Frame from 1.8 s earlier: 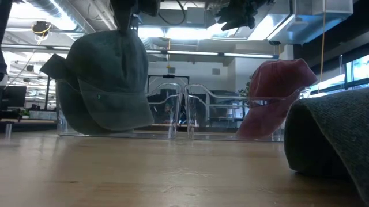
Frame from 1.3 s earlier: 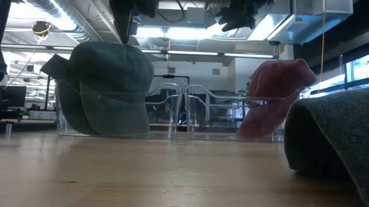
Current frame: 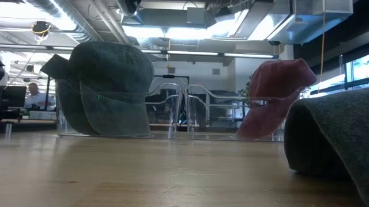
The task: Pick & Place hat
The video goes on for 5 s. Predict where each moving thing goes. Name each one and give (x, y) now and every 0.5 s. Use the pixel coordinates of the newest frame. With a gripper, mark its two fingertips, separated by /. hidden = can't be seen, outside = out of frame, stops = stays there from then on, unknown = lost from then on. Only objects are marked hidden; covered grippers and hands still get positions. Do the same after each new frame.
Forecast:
dark green baseball cap: (341, 140) (341, 140) (341, 140) (330, 141) (319, 143) (308, 144) (278, 143) (276, 135) (248, 56) hidden hidden
robot's right gripper: outside outside outside outside outside/(48, 27) outside outside outside outside outside outside

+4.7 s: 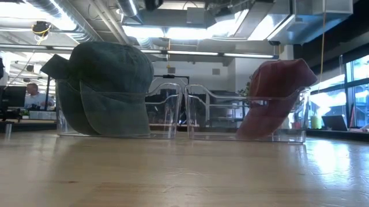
dark green baseball cap: hidden hidden hidden hidden hidden hidden (156, 26) (150, 35) (140, 40) (129, 44) (128, 61)
robot's left gripper: outside outside outside outside outside outside outside outside outside outside (145, 23)/(144, 21)
robot's right gripper: outside outside outside outside outside outside outside outside/(290, 1) outside/(282, 8) (274, 2)/(279, 12) (271, 4)/(277, 14)

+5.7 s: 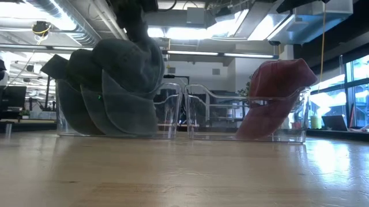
robot's left gripper: (149, 45)/(148, 42) (142, 28)/(141, 21) outside (99, 14)/(98, 5) (87, 9)/outside (101, 37)/(100, 29) (104, 62)/(104, 55) (104, 62)/(104, 57) stops
robot's right gripper: (271, 4)/(277, 14) (271, 4)/(277, 14) outside/(253, 8) outside outside outside outside/(309, 15) (327, 24)/(304, 39) (320, 47)/(300, 56) stops

